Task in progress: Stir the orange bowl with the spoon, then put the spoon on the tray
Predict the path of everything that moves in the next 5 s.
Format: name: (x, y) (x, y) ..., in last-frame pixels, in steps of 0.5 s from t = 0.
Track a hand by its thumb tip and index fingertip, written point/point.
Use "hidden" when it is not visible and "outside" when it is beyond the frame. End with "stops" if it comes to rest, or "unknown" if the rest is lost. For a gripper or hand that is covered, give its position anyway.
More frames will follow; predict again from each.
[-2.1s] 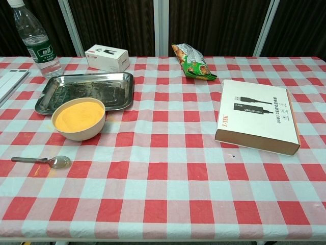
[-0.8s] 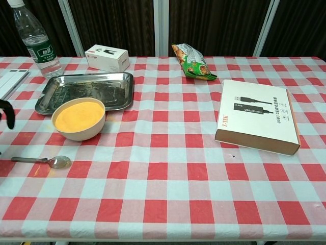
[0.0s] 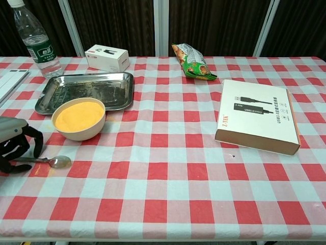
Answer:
clear plastic spoon: (43, 161) (41, 165) (23, 135) (49, 107) (61, 110) (60, 113) (61, 113) (61, 113) (60, 111) (58, 102) (63, 94)
left robot hand: (30, 167)/(36, 156) (31, 166)/(35, 160) (16, 138)/(19, 131) (38, 108)/(41, 102) (46, 109)/(51, 103) (43, 109)/(51, 99) (46, 114)/(53, 106) (46, 110)/(51, 105) (46, 110)/(50, 105) (44, 98)/(48, 93) (47, 87)/(53, 81)

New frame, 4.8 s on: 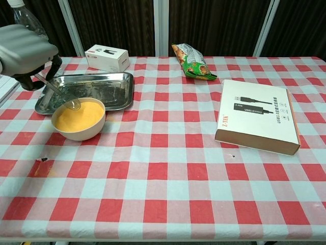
clear plastic spoon: (58, 92) (68, 97) (71, 106) (71, 110) (66, 105) (65, 95) (67, 101) (70, 108) (68, 110) (64, 106) (62, 95)
left robot hand: (43, 84)/(48, 79) (52, 91)/(59, 85) (56, 100)/(61, 95) (57, 105)/(62, 100) (52, 99)/(57, 95) (52, 88)/(57, 84) (55, 96)/(60, 91) (57, 103)/(63, 98) (55, 104)/(60, 99) (50, 102)/(55, 97) (48, 88)/(53, 84)

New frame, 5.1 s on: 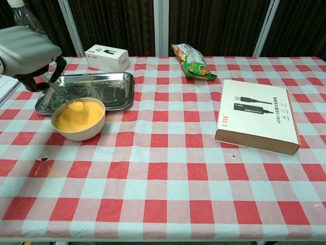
clear plastic spoon: (62, 93) (66, 90) (71, 84) (67, 83) (60, 87) (54, 92) (60, 82) (73, 85) (89, 93) stops
left robot hand: (48, 85)/(52, 81) (52, 78)/(58, 74) (55, 73)/(61, 67) (52, 73)/(58, 68) (47, 78)/(52, 73) (43, 82)/(48, 78) (44, 70)/(50, 66) (60, 84)/(63, 78) (71, 91)/(77, 83) (58, 80)/(65, 70) outside

